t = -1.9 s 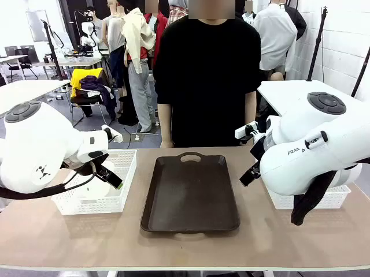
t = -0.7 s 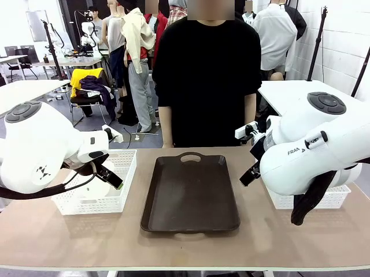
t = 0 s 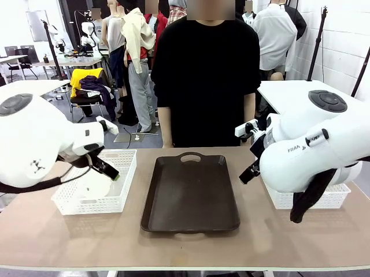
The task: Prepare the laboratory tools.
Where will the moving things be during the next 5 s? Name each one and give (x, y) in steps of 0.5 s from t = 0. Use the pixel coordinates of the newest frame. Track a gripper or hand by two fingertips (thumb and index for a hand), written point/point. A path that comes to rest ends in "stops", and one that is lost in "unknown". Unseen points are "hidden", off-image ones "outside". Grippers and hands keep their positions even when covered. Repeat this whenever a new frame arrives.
hand on the left: (172, 159)/(168, 165) (171, 159)/(166, 166) (169, 159)/(165, 166) (166, 160)/(162, 166) (163, 160)/(159, 167) (160, 161)/(156, 167) (167, 160)/(164, 167) (175, 160)/(172, 166) (179, 156)/(175, 163) stops
hand on the right: (242, 148)/(245, 156) (240, 149)/(243, 156) (239, 150)/(242, 158) (236, 152)/(239, 159) (233, 154)/(236, 161) (230, 155)/(233, 162) (239, 153)/(243, 160) (248, 152)/(253, 159) (278, 142)/(283, 142) (282, 117)/(286, 121) (271, 123)/(279, 132)
robot's left gripper: (116, 176)/(97, 165) (104, 145)/(82, 141) (97, 117)/(93, 127) (93, 116)/(94, 132) (93, 116)/(96, 134) (80, 112)/(91, 140) (77, 121)/(86, 148) (78, 115)/(87, 143) (83, 117)/(91, 145) stops
robot's right gripper: (261, 167)/(241, 180) (258, 133)/(238, 137) (278, 128)/(268, 114) (286, 140)/(277, 122) (284, 140)/(276, 120) (290, 124)/(291, 94) (298, 129)/(301, 98) (310, 136)/(316, 105) (309, 142)/(313, 112) stops

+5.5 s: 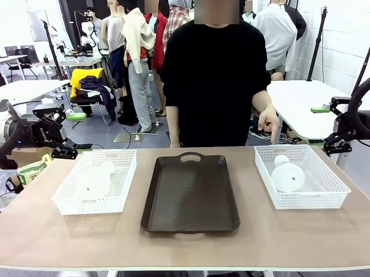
hand on the right: (260, 129)/(273, 144) (256, 128)/(269, 141) (256, 126)/(269, 139) (257, 125)/(270, 138) (258, 125)/(271, 138) (259, 125)/(272, 139) (259, 125)/(272, 139) (256, 133)/(267, 144) (253, 142)/(261, 150) (248, 148)/(251, 156) (246, 150)/(249, 157)
robot's right gripper: (309, 142)/(312, 112) (313, 132)/(311, 104) (313, 125)/(294, 109) (313, 138)/(288, 131) (314, 146)/(289, 138) (315, 144)/(289, 136) (307, 152)/(279, 150) (302, 157)/(276, 156) (300, 160)/(275, 158) (295, 162)/(271, 159) (294, 166)/(271, 163)

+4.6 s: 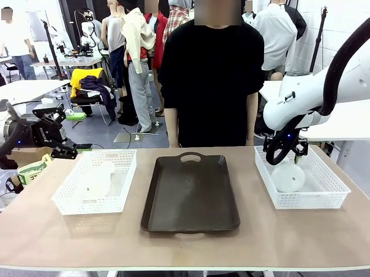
translucent white conical flask: (287, 175) (287, 175) (287, 175) (288, 175) (288, 175) (288, 175) (288, 175) (293, 166) (301, 150) (300, 152) (299, 153)
hand on the left: (179, 155)/(175, 163) (178, 156)/(174, 163) (178, 156)/(174, 163) (179, 156)/(175, 163) (179, 156)/(175, 163) (179, 156)/(175, 163) (179, 155)/(175, 163) (179, 155)/(175, 162) (182, 149)/(177, 157) (196, 136)/(190, 143) (191, 136)/(181, 145)
robot's right gripper: (295, 163)/(271, 160) (294, 166)/(271, 163) (289, 166)/(275, 164) (290, 166)/(276, 164) (290, 166)/(276, 164) (290, 166)/(276, 164) (290, 165)/(275, 164) (294, 151)/(279, 150) (303, 133)/(287, 131) stops

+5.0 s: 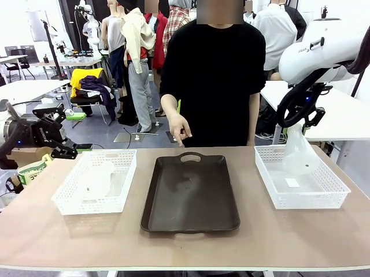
translucent white conical flask: (299, 153) (299, 153) (299, 153) (299, 154) (298, 151) (285, 143) (252, 146) (222, 170) (210, 178) stops
hand on the left: (191, 136)/(181, 145) (190, 137)/(179, 149) (189, 138)/(177, 151) (189, 137)/(177, 150) (190, 137)/(177, 150) (189, 137)/(177, 150) (185, 137)/(171, 148) (172, 131)/(154, 133) (160, 83)/(145, 77) (173, 93)/(157, 64) (171, 96)/(157, 67)
robot's right gripper: (302, 135)/(286, 133) (302, 135)/(286, 133) (302, 135)/(286, 133) (302, 135)/(286, 133) (303, 132)/(287, 130) (288, 121)/(272, 118) (249, 129)/(233, 126) (220, 153)/(205, 150) (212, 159)/(197, 156) stops

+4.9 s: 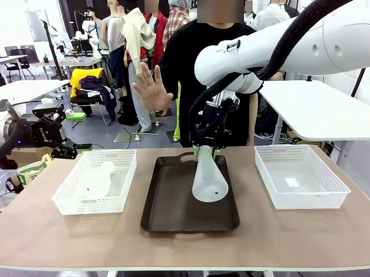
hand on the left: (172, 95)/(157, 66) (168, 101)/(156, 69) (165, 108)/(155, 75) (164, 115)/(148, 103) (164, 118)/(137, 138) (163, 117)/(138, 139) (166, 117)/(145, 141) (168, 126)/(143, 139) (170, 135)/(142, 137) (170, 135)/(142, 138) (169, 132)/(142, 140)

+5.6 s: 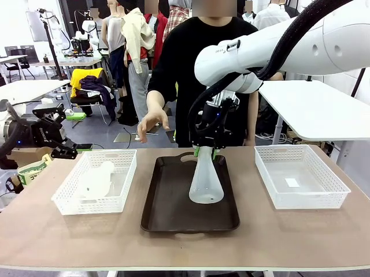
translucent white conical flask: (206, 179) (199, 171) (191, 162) (186, 156) (186, 156) (186, 159) (183, 161) (182, 160) (183, 161) stops
hand on the left: (168, 129)/(143, 142) (170, 132)/(152, 142) (171, 134)/(161, 142) (173, 138)/(168, 143) (171, 143)/(166, 147) (170, 144)/(165, 149) (171, 145)/(166, 150) stops
hand on the right: (243, 147)/(247, 154) (242, 147)/(245, 154) (241, 147)/(244, 155) (239, 148)/(242, 155) (236, 147)/(239, 155) stops
robot's right gripper: (211, 158)/(196, 156) (207, 147)/(192, 145) (191, 132)/(180, 133) (179, 131)/(176, 134) (178, 131)/(174, 134) (178, 135)/(177, 139) (177, 140)/(178, 147) (179, 136)/(179, 143) (178, 139)/(178, 146) (180, 140)/(179, 147) (183, 139)/(182, 148)

